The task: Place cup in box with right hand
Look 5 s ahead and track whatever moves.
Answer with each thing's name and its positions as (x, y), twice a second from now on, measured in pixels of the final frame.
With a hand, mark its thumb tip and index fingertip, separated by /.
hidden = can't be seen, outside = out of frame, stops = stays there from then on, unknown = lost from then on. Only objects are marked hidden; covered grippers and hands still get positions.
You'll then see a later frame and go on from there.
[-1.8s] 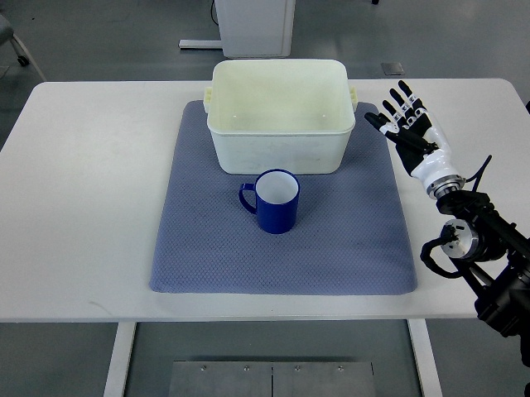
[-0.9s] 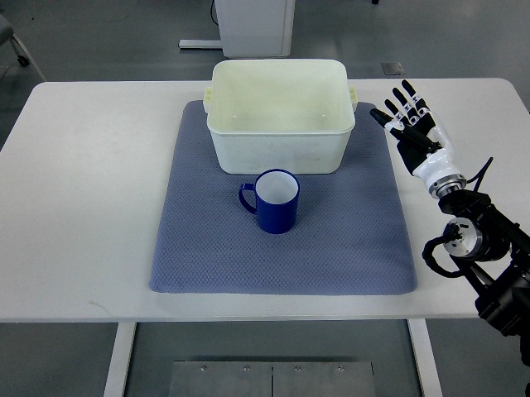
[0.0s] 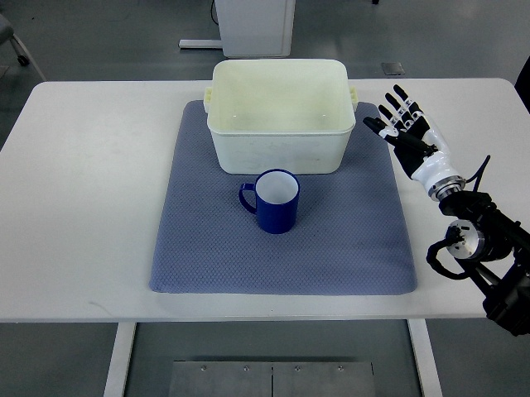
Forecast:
right robot hand: (364, 120)/(395, 86) (367, 118)/(397, 84) (379, 116)/(413, 79) (399, 147)/(428, 98) (398, 182)/(414, 121) (366, 203)/(373, 135) (331, 213)/(338, 141) (305, 213)/(316, 141) (284, 216)/(300, 146) (271, 218)/(291, 151) (263, 220)/(285, 154)

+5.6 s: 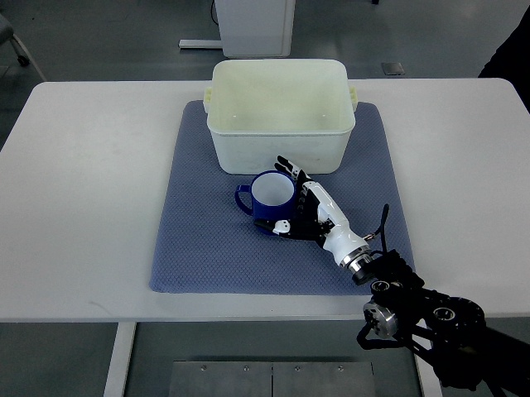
blue mug: (271, 203) (271, 203) (271, 203) (288, 195) (308, 185) (357, 177) (409, 130) (415, 72) (354, 54) (327, 62) (309, 72)
right robot hand: (254, 222)/(278, 157) (254, 220)/(279, 157) (254, 215)/(274, 160) (270, 203)/(291, 156) (291, 190)/(314, 150) (340, 182)/(363, 143) (390, 134)/(417, 95) (391, 75)/(423, 31) (331, 58)/(362, 13) (304, 65)/(334, 22) (287, 75)/(316, 34)

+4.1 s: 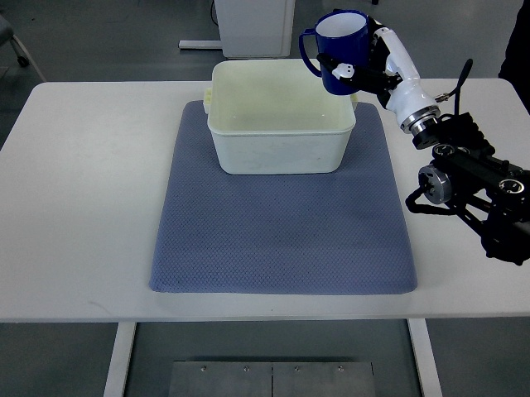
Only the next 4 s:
blue mug: (341, 53) (324, 63) (306, 74) (302, 117) (303, 135) stops
right robot hand: (318, 57)/(349, 12) (301, 67)/(331, 24) (284, 77)/(312, 36) (270, 89)/(303, 33) (268, 86)/(303, 20) (322, 74)/(361, 3) (346, 82)/(385, 25) (361, 95)/(400, 56) (373, 106)/(412, 80)

